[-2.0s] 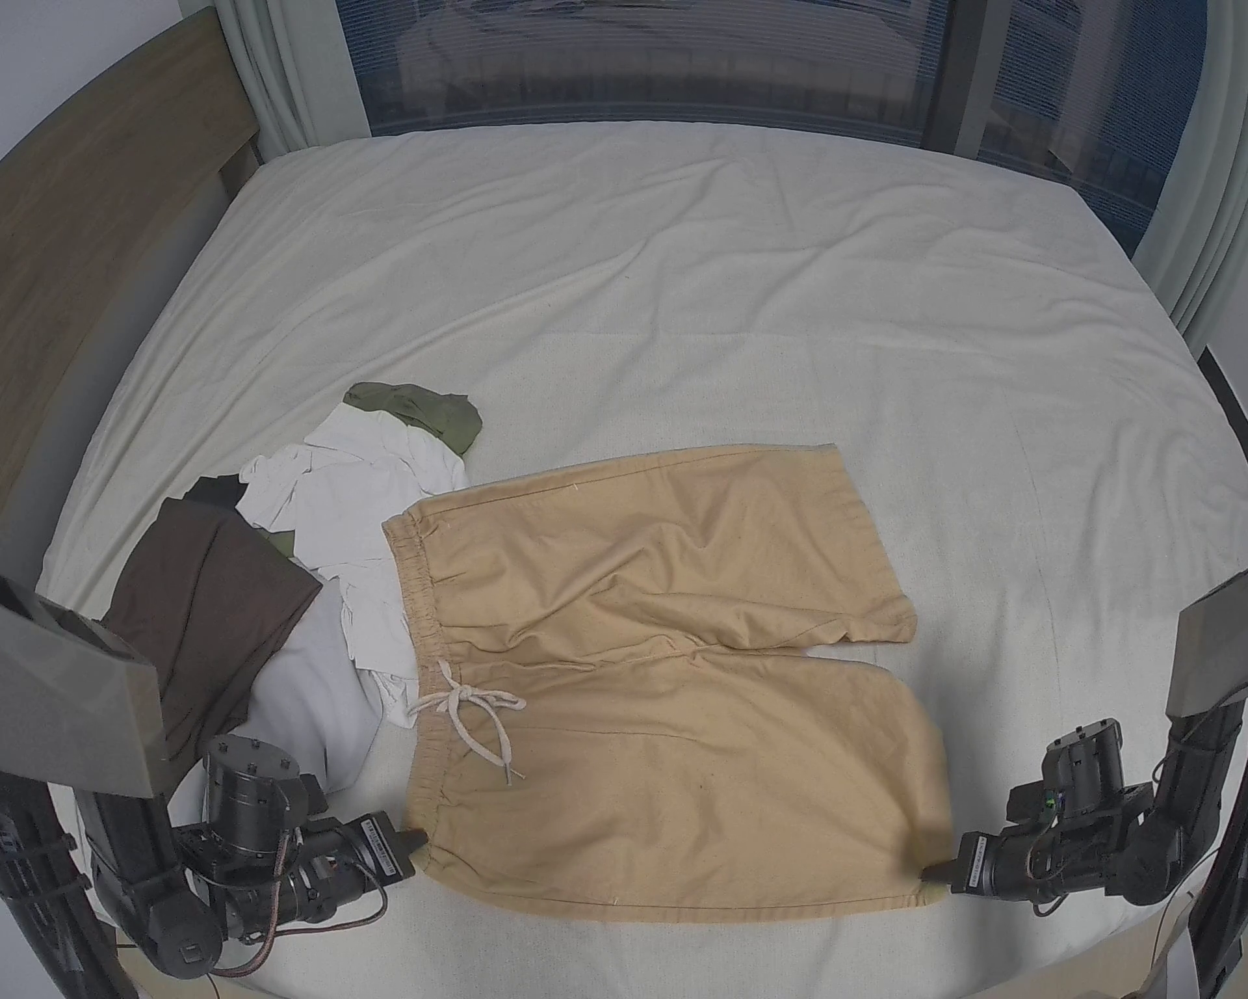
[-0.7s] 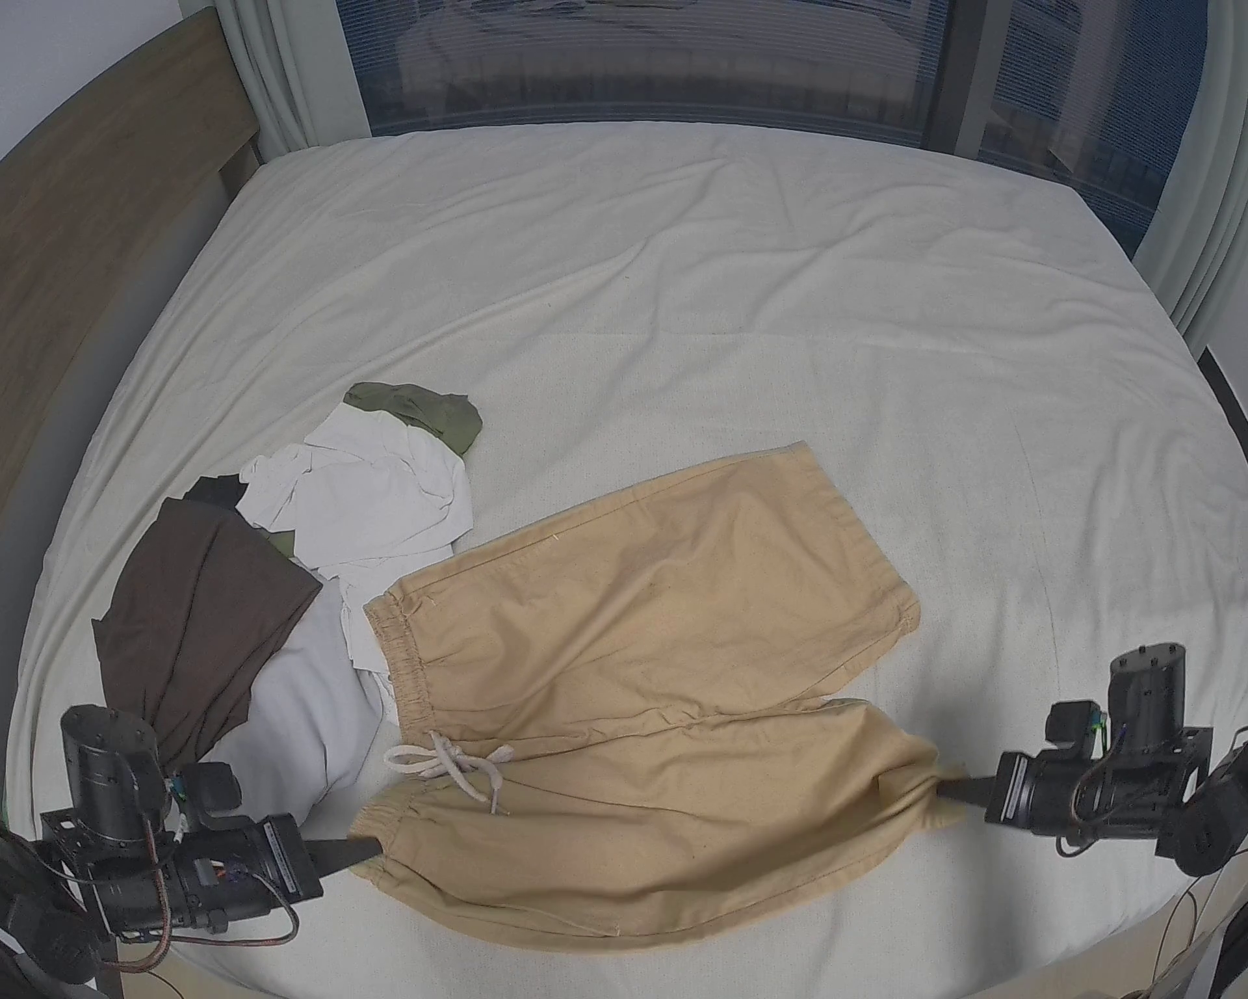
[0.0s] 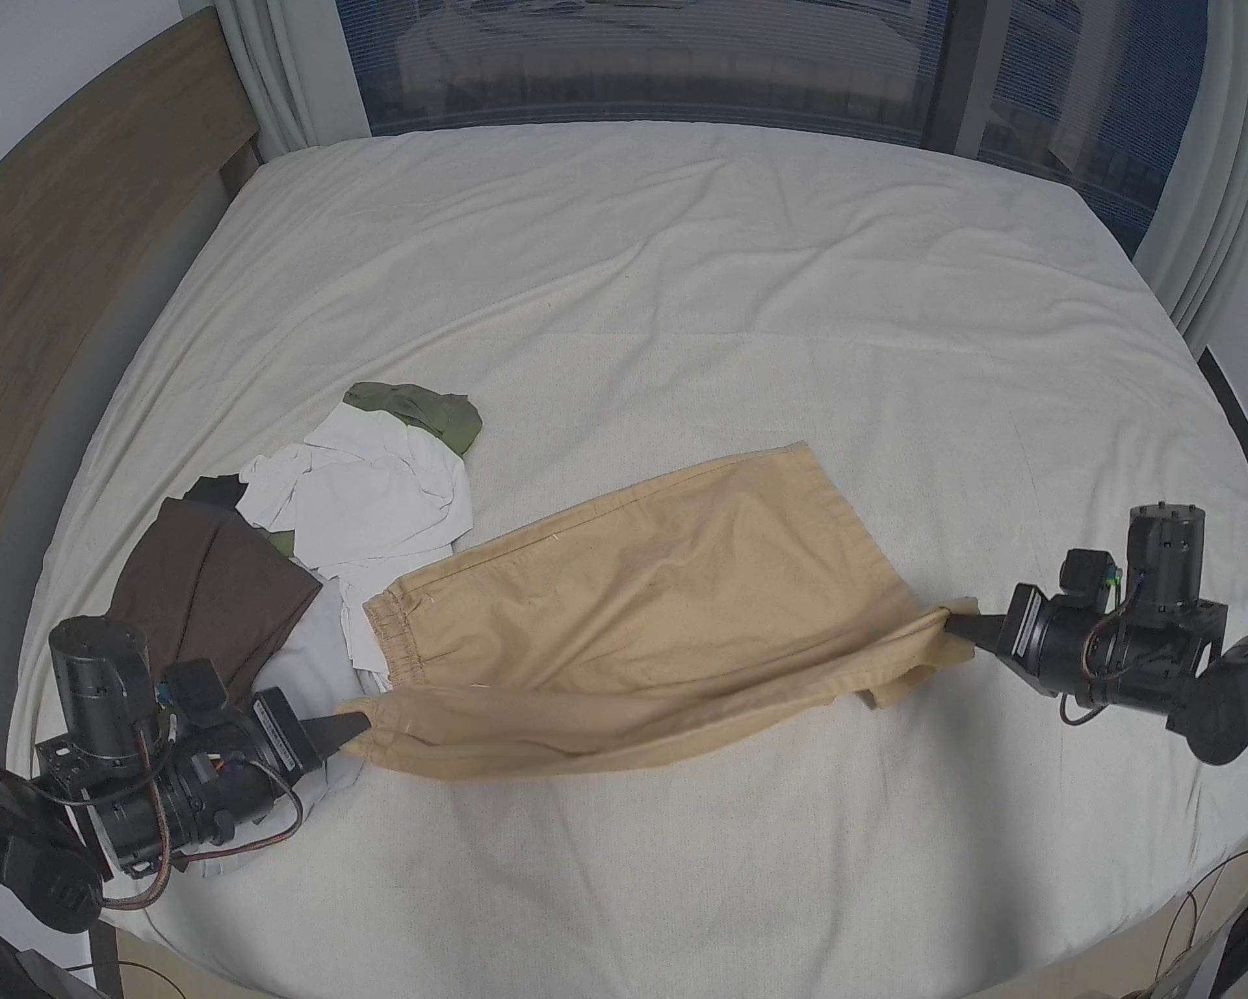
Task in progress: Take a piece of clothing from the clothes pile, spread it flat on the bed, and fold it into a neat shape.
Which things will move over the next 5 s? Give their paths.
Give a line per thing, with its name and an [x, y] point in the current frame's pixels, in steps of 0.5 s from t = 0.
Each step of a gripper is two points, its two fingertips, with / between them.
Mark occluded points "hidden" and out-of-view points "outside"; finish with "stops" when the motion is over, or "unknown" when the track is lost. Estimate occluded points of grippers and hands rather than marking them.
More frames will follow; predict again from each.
tan drawstring shorts: [659, 636] [662, 619] [658, 612] [653, 609] [647, 607] [645, 607] [645, 607] [645, 607] [655, 620] [685, 648] [707, 667]
robot's left gripper: [359, 717]/[363, 712] [359, 677]/[362, 671] [360, 653]/[364, 647] [358, 627]/[367, 608] [329, 667]/[369, 588] [366, 728]/[423, 671] [365, 727]/[423, 671] [358, 725]/[415, 667] [358, 740]/[416, 683] [376, 766]/[440, 716] [411, 780]/[483, 740]
robot's right gripper: [953, 610]/[956, 613] [946, 513]/[949, 515] [904, 480]/[907, 482] [863, 440]/[898, 467] [871, 505]/[927, 549] [880, 633]/[939, 671] [816, 625]/[876, 667] [766, 587]/[820, 631] [813, 661]/[817, 663] [885, 706]/[889, 707] [898, 724]/[914, 728]

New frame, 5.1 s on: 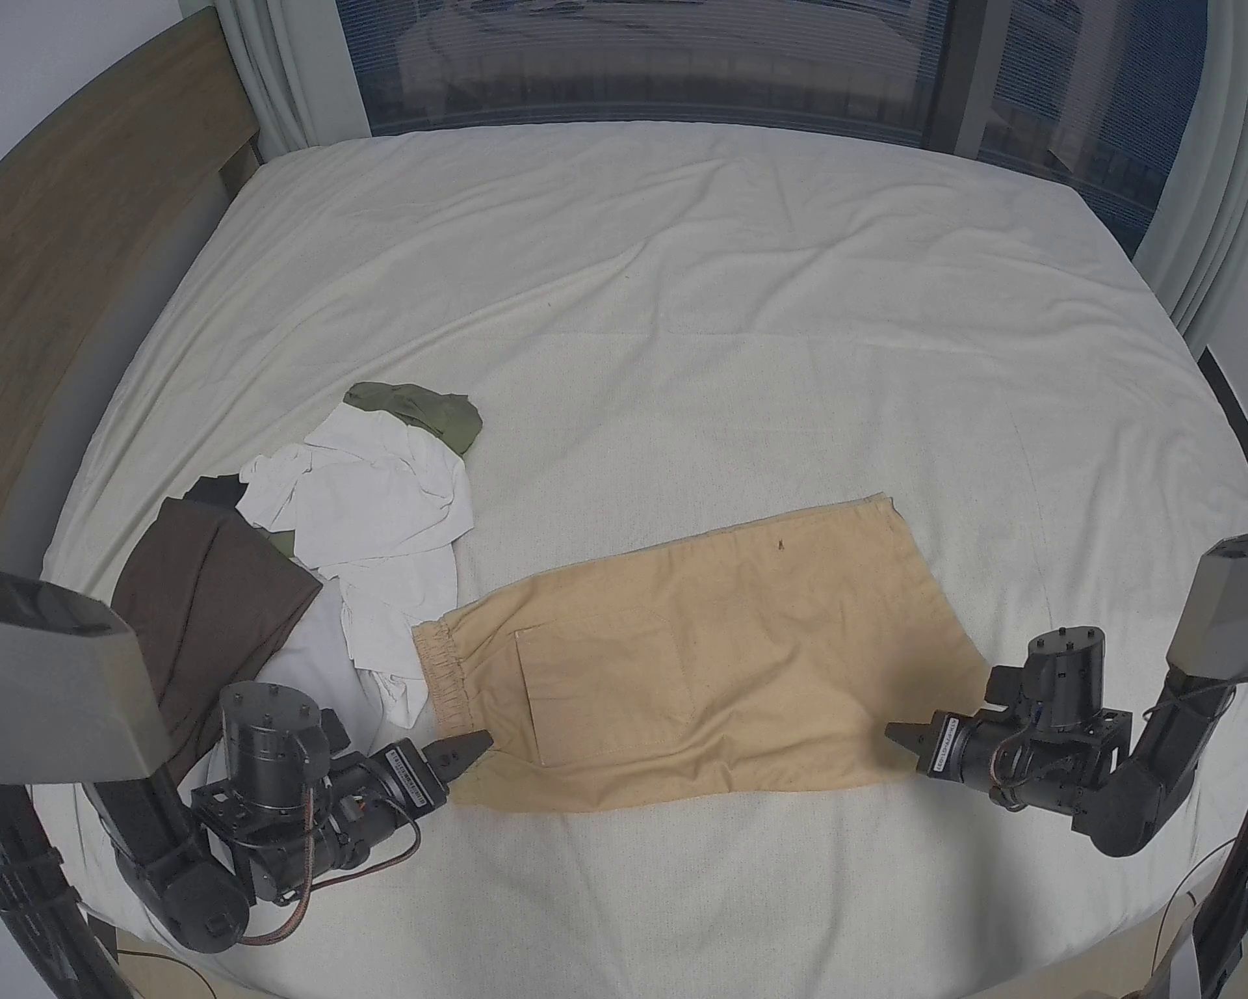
tan drawstring shorts: [710, 669] [710, 669] [710, 669] [707, 669] [653, 693] [605, 711] [643, 705] [697, 696] [730, 697] [732, 706] [736, 706]
robot's left gripper: [417, 776]/[489, 737] [439, 769]/[509, 730] [466, 732]/[529, 686] [486, 709]/[494, 702] [420, 735]/[428, 729] [358, 737]/[365, 732] [481, 694]/[490, 690] [638, 648]/[649, 645] [743, 659]/[754, 656] [701, 682]/[791, 659] [624, 723]/[719, 704]
robot's right gripper: [887, 722]/[929, 731] [910, 686]/[975, 701] [929, 668]/[992, 684] [927, 667]/[989, 683] [906, 671]/[971, 684] [885, 676]/[950, 685] [898, 643]/[956, 661] [945, 607]/[991, 636] [1006, 586]/[1042, 621] [1004, 611]/[1043, 643] [946, 704]/[1000, 730]

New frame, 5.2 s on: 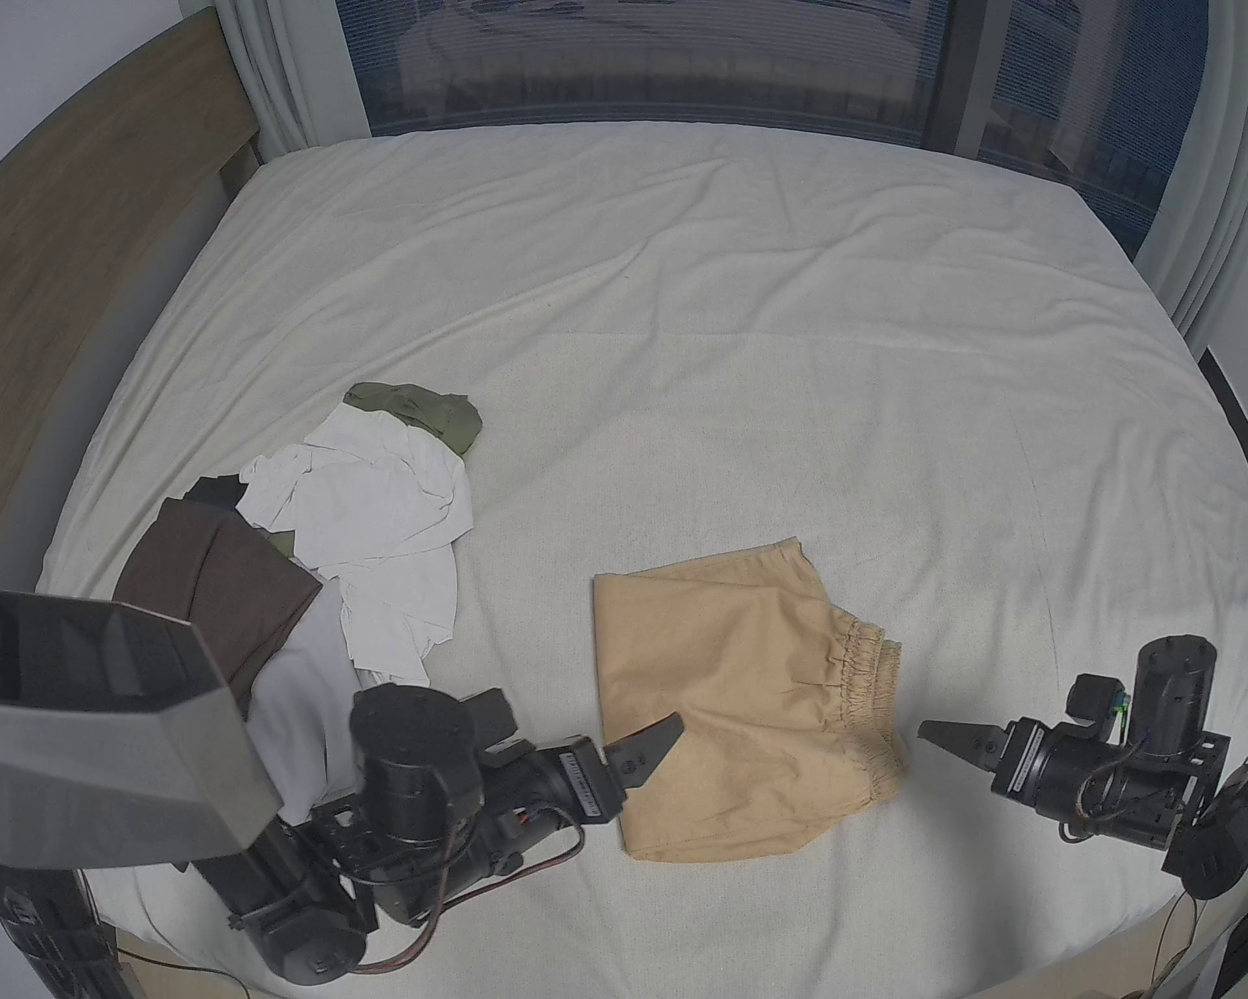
tan drawstring shorts: [737, 706] [736, 706] [734, 706] [730, 705] [709, 674] [686, 554] [675, 352] [701, 460] [723, 502] stops
robot's left gripper: [573, 741]/[668, 723] [440, 742]/[529, 725] [395, 735]/[479, 712] [390, 733]/[474, 708] [389, 731]/[472, 703] [389, 732]/[470, 701] [389, 732]/[467, 696] [396, 735]/[475, 699] [406, 735]/[485, 699] [408, 708]/[496, 690] [254, 698]/[329, 692]
robot's right gripper: [922, 728]/[978, 756] [865, 738]/[924, 767] [806, 743]/[865, 770] [810, 733]/[823, 739] [762, 671]/[775, 677] [719, 412]/[732, 427] [716, 194]/[726, 212] [756, 455]/[767, 465] [794, 540]/[851, 574] [888, 530]/[950, 557] [1101, 588]/[1138, 595]

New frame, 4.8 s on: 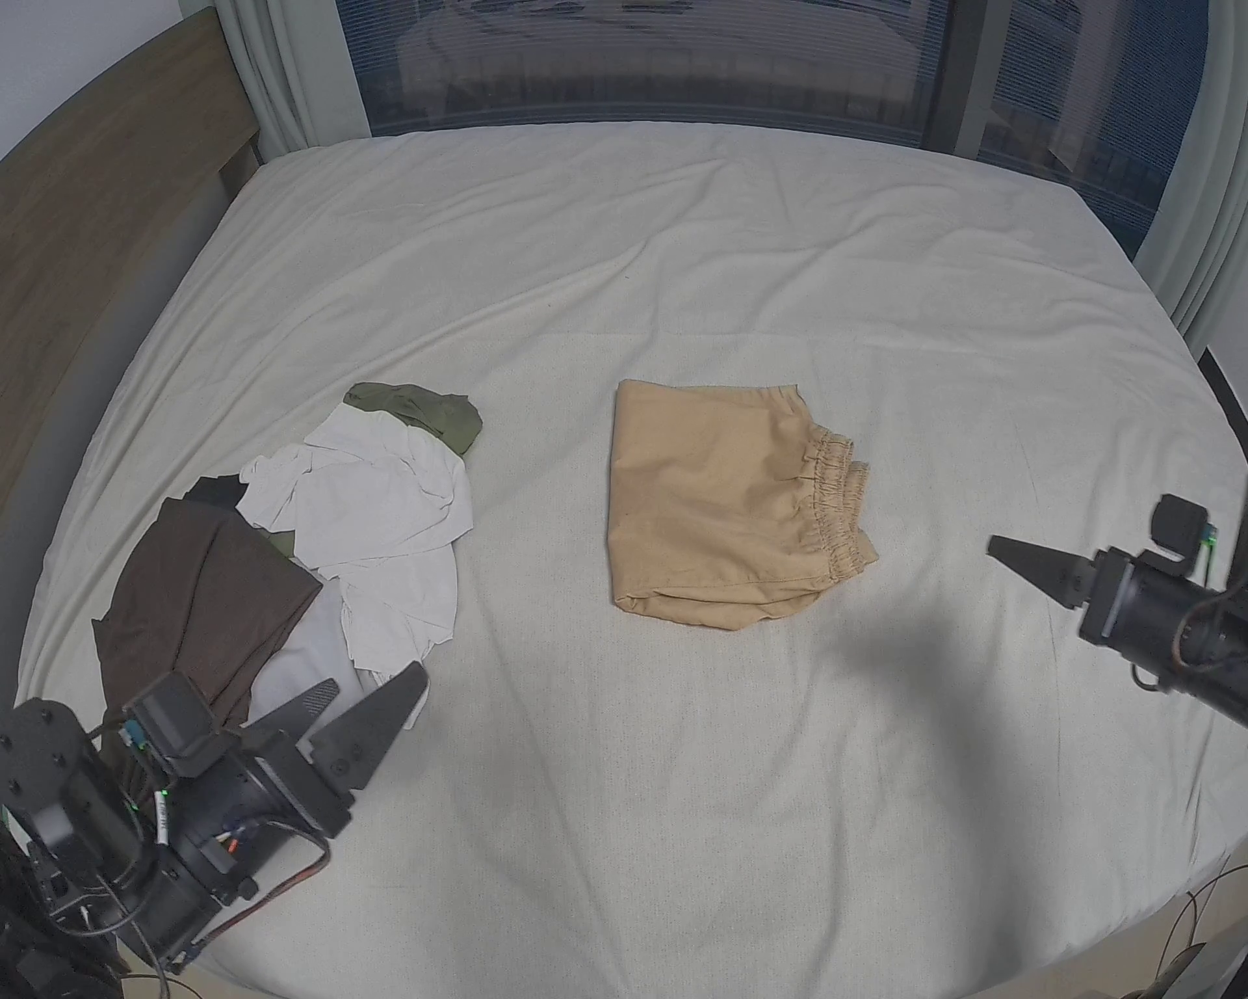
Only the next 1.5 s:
robot's left gripper: [322, 684]/[405, 674] [158, 742]/[217, 755] [51, 805]/[151, 874] [60, 835]/[152, 894]
robot's right gripper: [1015, 542]/[1065, 561] [1173, 684]/[1206, 669] [1174, 827]/[1226, 775] [1171, 839]/[1239, 787]

